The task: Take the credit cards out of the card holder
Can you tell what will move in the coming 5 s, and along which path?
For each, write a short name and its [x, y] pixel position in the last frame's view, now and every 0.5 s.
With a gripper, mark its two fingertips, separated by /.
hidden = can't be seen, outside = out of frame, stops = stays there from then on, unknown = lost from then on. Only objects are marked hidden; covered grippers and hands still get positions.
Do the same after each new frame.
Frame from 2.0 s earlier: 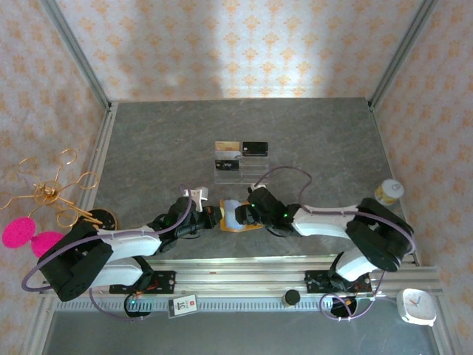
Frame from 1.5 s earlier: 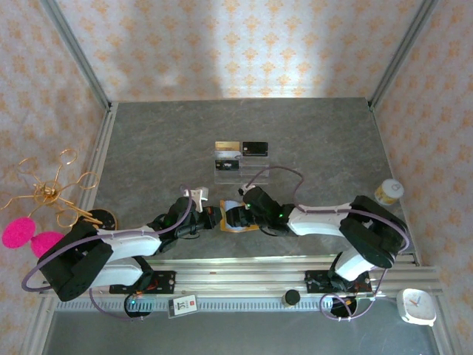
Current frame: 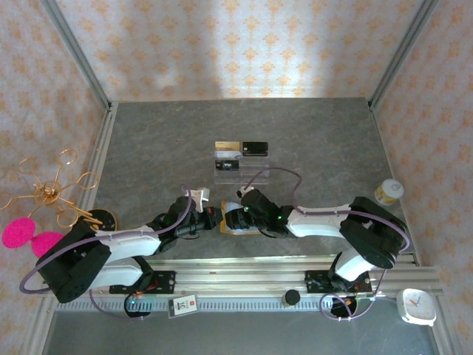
robot's left gripper: [225, 213]/[225, 213] [225, 213]/[225, 213] [226, 213]/[226, 213] [226, 213]/[226, 213] [226, 213]/[226, 213] [224, 214]/[224, 214] [222, 215]/[222, 215] [214, 209]/[218, 209] [207, 208]/[213, 207] [207, 211]/[213, 210] [208, 213]/[214, 212]
robot's right gripper: [228, 217]/[242, 213] [243, 214]/[258, 211] [265, 208]/[280, 208] [233, 211]/[247, 208] [239, 210]/[255, 208] [240, 210]/[256, 208] [231, 206]/[251, 201] [239, 210]/[249, 207] [229, 214]/[240, 210] [228, 218]/[235, 214] [229, 217]/[235, 214]

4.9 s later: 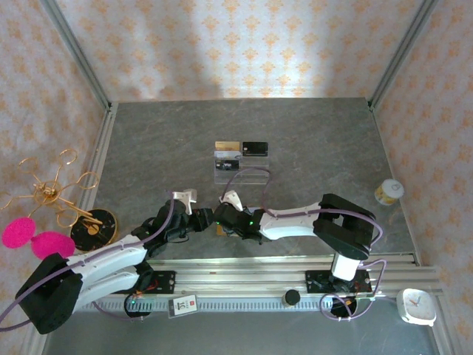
orange card holder: [240, 221] [241, 221] [242, 222] [241, 224] [239, 226] [238, 226] [236, 226] [234, 226] [232, 226] stops
blue credit card: hidden hidden hidden hidden [249, 224] [248, 225] [246, 224] [243, 224] [242, 225] [241, 225] [238, 225]
robot's left gripper: [208, 213]/[214, 212] [208, 213]/[214, 212] [212, 212]/[217, 212] [221, 219]/[223, 219] [242, 217]/[243, 217] [244, 216]/[246, 216] [231, 217]/[236, 217] [232, 216]/[237, 216] [227, 216]/[234, 216] [227, 220]/[231, 220] [219, 220]/[224, 220]
robot's right gripper: [231, 216]/[232, 215] [229, 218]/[238, 214] [233, 216]/[233, 216] [233, 217]/[233, 217] [248, 207]/[258, 205] [256, 217]/[261, 216] [253, 218]/[255, 218] [252, 219]/[254, 219] [250, 220]/[254, 220] [248, 222]/[250, 221] [246, 223]/[247, 223]

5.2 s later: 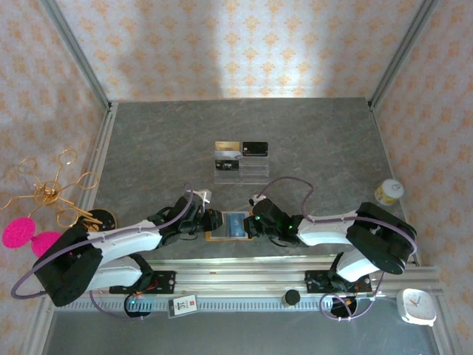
robot's left gripper: [218, 218]/[222, 218] [227, 222]/[232, 221] [230, 221]/[231, 221] [229, 221]/[231, 221] [229, 221]/[230, 221] [227, 220]/[227, 220] [225, 224]/[230, 223] [227, 224]/[230, 223] [226, 224]/[226, 224] [223, 222]/[226, 222] [226, 219]/[232, 218]

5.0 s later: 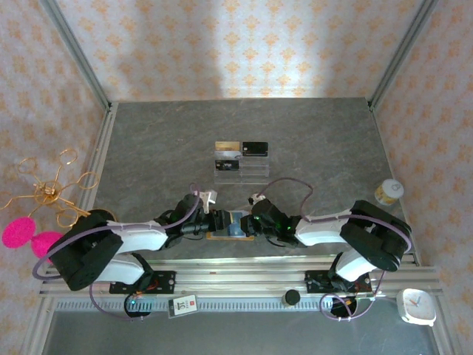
blue credit card: [236, 224] [236, 224] [235, 223] [234, 223] [234, 223] [232, 223] [231, 223] [230, 222] [230, 222] [228, 221] [226, 219]
robot's left gripper: [226, 218]/[232, 218] [227, 218]/[233, 217] [224, 217]/[229, 216] [228, 217]/[231, 216] [226, 218]/[228, 218] [225, 219]/[225, 219] [223, 219]/[223, 219] [223, 217]/[223, 217] [224, 219]/[224, 219] stops
robot's right gripper: [242, 222]/[245, 222] [242, 222]/[244, 222] [242, 222]/[244, 222] [241, 222]/[242, 222] [241, 222]/[242, 222] [240, 222]/[241, 222] [238, 222]/[242, 221] [241, 219]/[251, 218] [243, 221]/[255, 218] [240, 219]/[243, 219] [237, 220]/[242, 218]

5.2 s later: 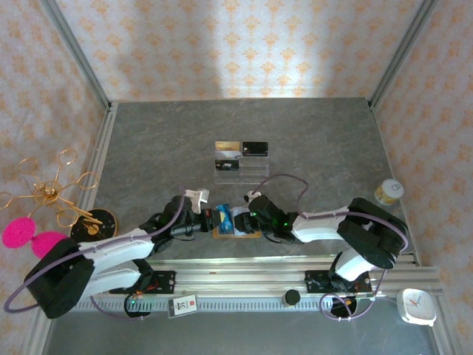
blue credit card: [225, 219] [227, 208] [232, 209] [234, 208] [238, 196] [236, 193] [236, 188] [244, 161] [256, 140] [258, 155] [260, 155]
robot's left gripper: [223, 216]/[223, 216] [223, 206]/[223, 206] [231, 208]/[231, 208] [231, 207]/[232, 209] [221, 199]/[221, 203] [226, 197]/[225, 200] [230, 198]/[230, 198] [243, 161]/[243, 161] [253, 142]/[254, 142] [254, 158]/[254, 158] [255, 156]/[255, 156]
robot's right gripper: [236, 220]/[244, 218] [234, 207]/[245, 201] [232, 216]/[237, 210] [235, 214]/[235, 214] [237, 201]/[237, 201] [235, 199]/[235, 199] [234, 197]/[234, 197] [269, 183]/[279, 180] [284, 191]/[294, 191] [285, 189]/[296, 189] [292, 183]/[303, 185]

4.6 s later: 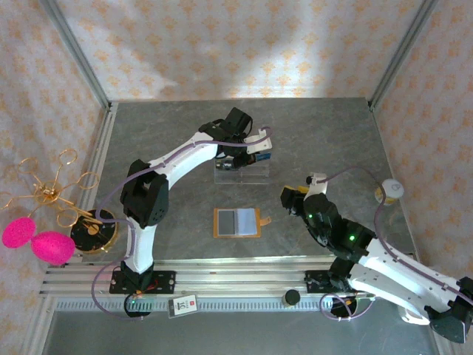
robot's left gripper: [254, 158]/[254, 158] [255, 155]/[256, 155] [252, 154]/[252, 154] [252, 156]/[252, 156] [252, 157]/[252, 157] [252, 153]/[252, 153] [250, 156]/[250, 156] [250, 150]/[251, 155] [242, 106]/[250, 115] [206, 146]/[222, 155] [207, 159]/[215, 167]
robot's right gripper: [286, 187]/[298, 188] [292, 183]/[303, 185] [290, 184]/[301, 185] [289, 182]/[300, 184] [289, 182]/[300, 183] [287, 182]/[298, 184] [286, 183]/[297, 184] [282, 183]/[297, 185] [262, 197]/[276, 196] [239, 224]/[252, 217] [224, 223]/[235, 217]

